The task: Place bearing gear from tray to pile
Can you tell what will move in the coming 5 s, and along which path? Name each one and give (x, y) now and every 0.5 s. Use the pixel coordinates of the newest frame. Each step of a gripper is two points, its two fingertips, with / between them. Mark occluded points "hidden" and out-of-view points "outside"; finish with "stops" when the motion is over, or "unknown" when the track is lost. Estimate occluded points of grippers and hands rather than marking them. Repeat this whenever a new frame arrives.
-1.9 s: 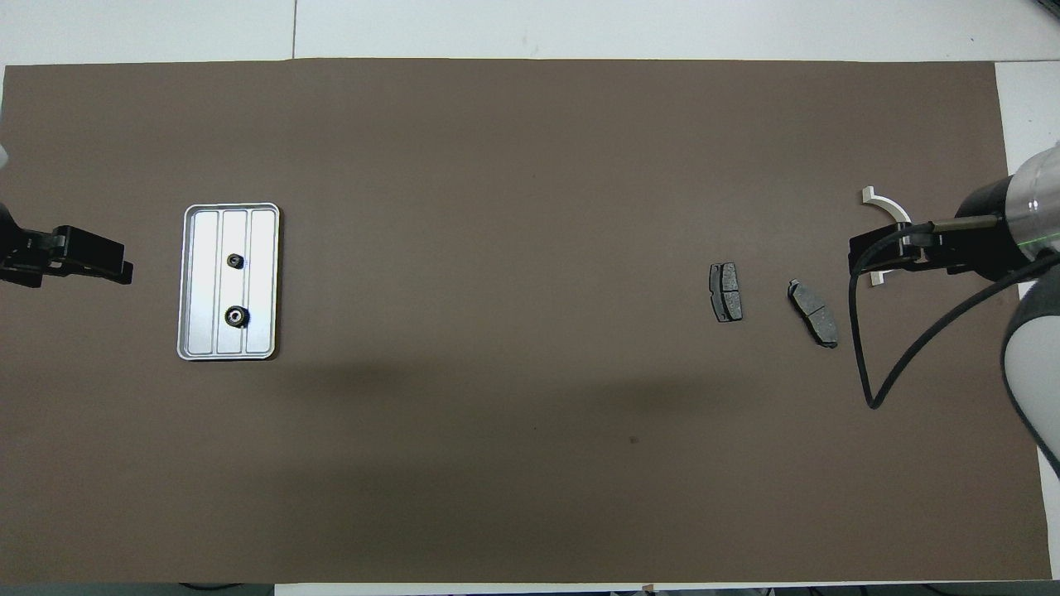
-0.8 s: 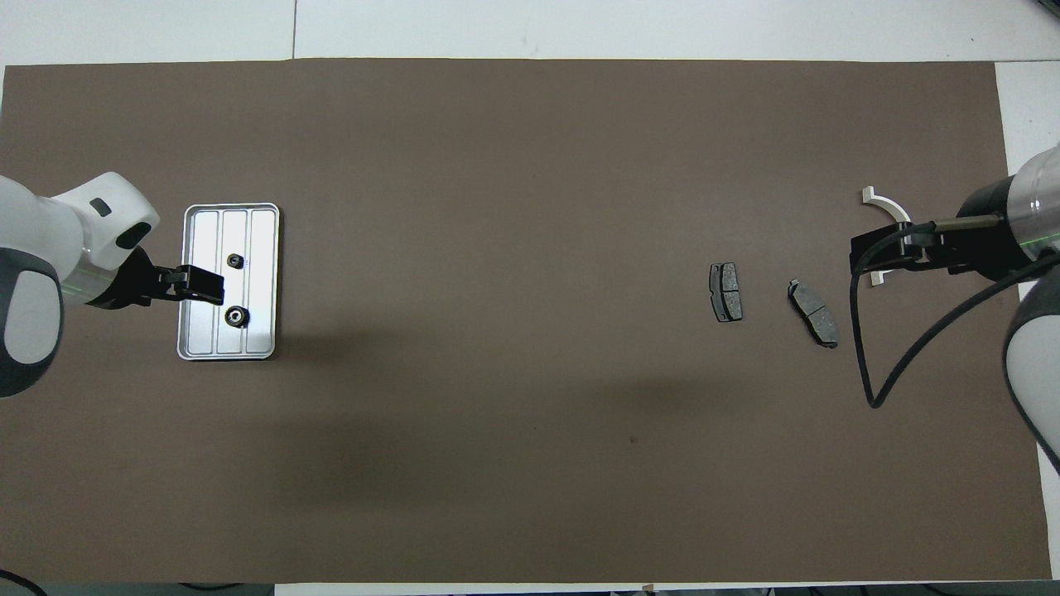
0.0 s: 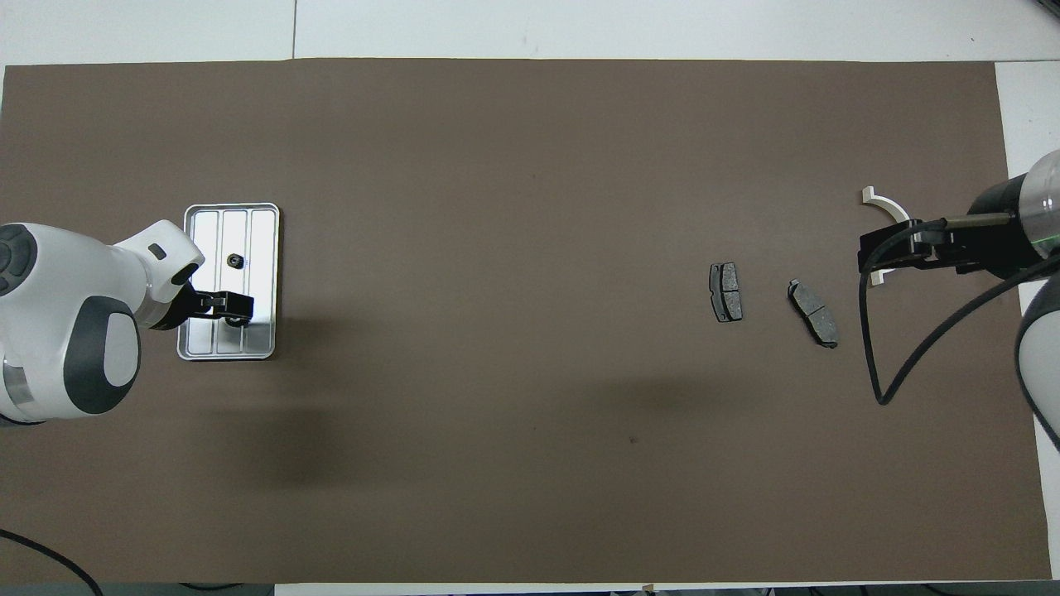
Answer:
large black bearing gear: (237, 316) (237, 316) (222, 307) (350, 278) hidden hidden (494, 305) (494, 305) (494, 305) hidden hidden
robot's left gripper: (244, 309)/(185, 310) (252, 307)/(196, 308) (237, 306)/(216, 307) (329, 247)/(304, 252) (501, 291)/(480, 297) (502, 292)/(483, 300) (501, 282)/(465, 296) (331, 221)/(263, 237) (195, 232)/(128, 238) (220, 249)/(160, 255) (239, 251)/(181, 255)
robot's right gripper: (957, 262)/(866, 262) (959, 261)/(867, 260) (962, 260)/(870, 259) (966, 260)/(874, 259) (968, 260)/(876, 259) (913, 256)/(830, 255) (808, 250)/(739, 242) (681, 266)/(621, 248) (585, 287)/(527, 265) (532, 282)/(482, 253) (510, 301)/(461, 271)

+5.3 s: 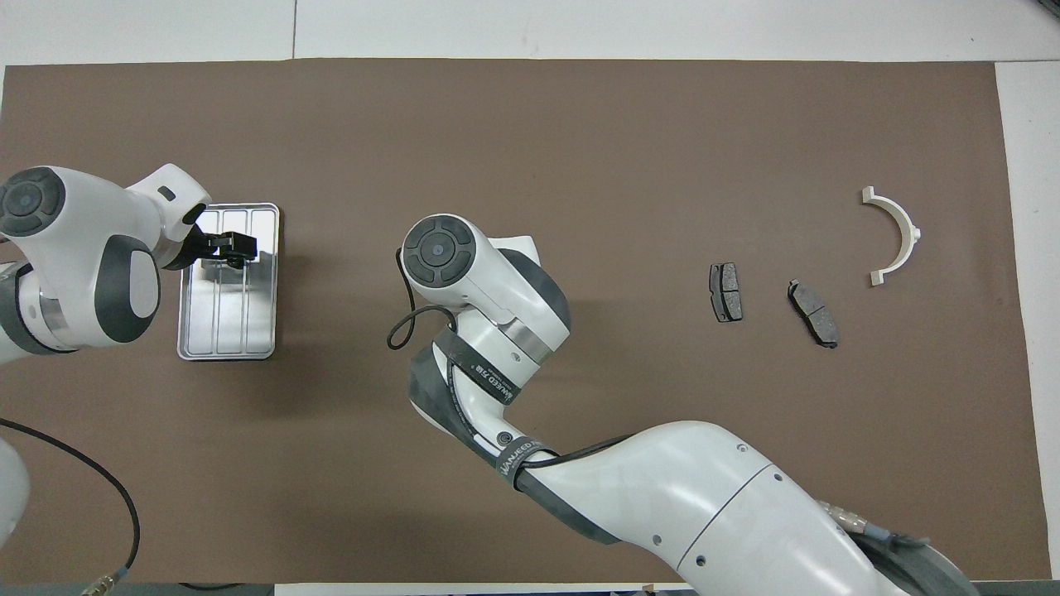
small black bearing gear: (235, 260) (235, 260) (209, 249) (139, 219) (128, 217) (168, 218) (332, 234) (485, 283) hidden hidden hidden
robot's left gripper: (246, 251)/(190, 254) (243, 252)/(209, 254) (227, 250)/(211, 251) (134, 208)/(116, 210) (131, 207)/(113, 210) (139, 205)/(121, 208) (371, 226)/(353, 231) (470, 296)/(454, 301) (499, 319)/(485, 325) (506, 324)/(492, 330) (508, 316)/(482, 327)
robot's right gripper: (512, 311)/(464, 281) (522, 310)/(479, 283) (519, 314)/(478, 288) (506, 308)/(486, 295) (512, 306)/(495, 295) (643, 240)/(618, 234) (838, 181)/(814, 186) (813, 194)/(792, 199) (803, 193)/(783, 197) (813, 191)/(779, 199) (836, 182)/(777, 197)

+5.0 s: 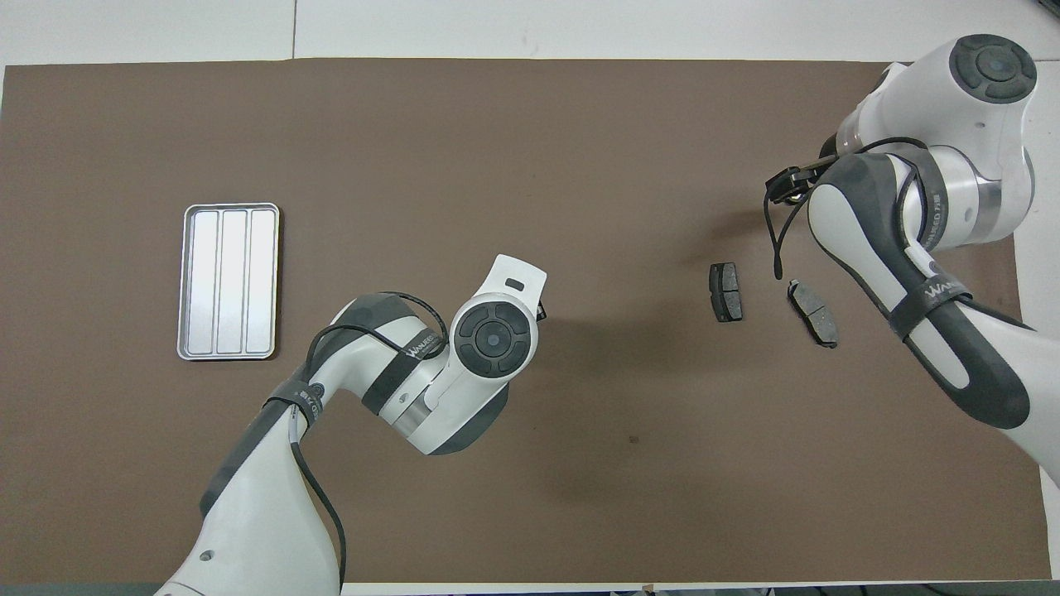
robot's left gripper: (508, 317)/(483, 327) (453, 249)/(390, 276) (207, 186)/(128, 213) (83, 247)/outside (67, 268)/outside (88, 260)/outside (126, 258)/(34, 263) (137, 282)/(47, 286) (138, 283)/(49, 288) (143, 285)/(54, 289) (147, 284)/(60, 288)
robot's right gripper: (836, 182)/(777, 197) (833, 182)/(772, 199) (771, 196)/(705, 198) (630, 263)/(570, 236) (530, 320)/(482, 285) (520, 333)/(475, 298) (528, 349)/(485, 316) (513, 338)/(498, 327) (520, 335)/(508, 326) (642, 250)/(626, 246) (748, 208)/(733, 207)

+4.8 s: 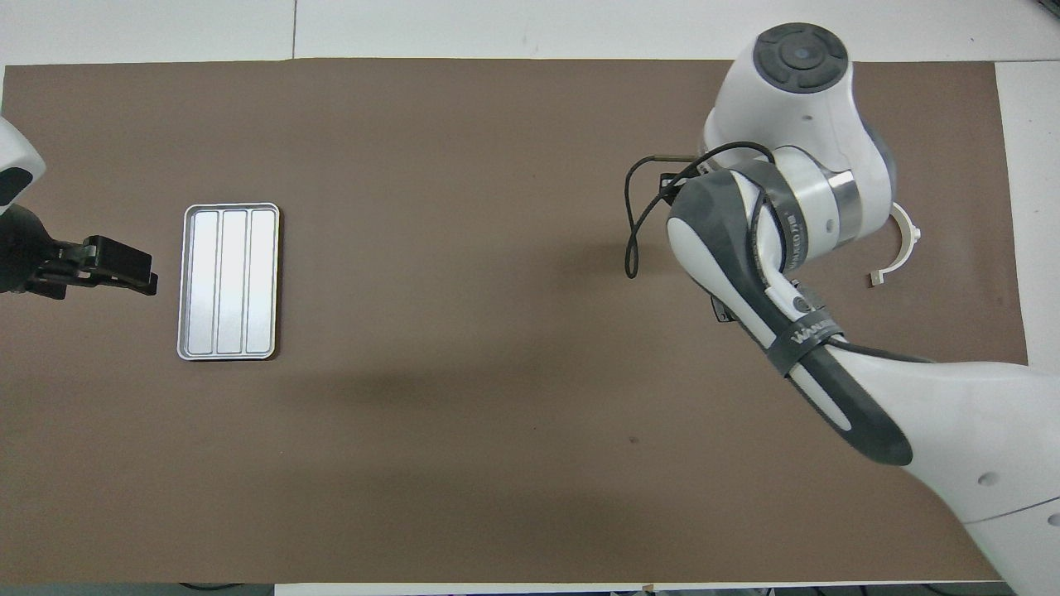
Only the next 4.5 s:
robot's right gripper: (714, 213)/(697, 212) (743, 209)/(728, 209) (741, 206)/(726, 207) (759, 203)/(712, 205) (775, 189)/(717, 191) (843, 196)/(769, 195) (950, 285)/(849, 287) (954, 305)/(852, 307) (948, 305)/(851, 302) (953, 302)/(856, 298)

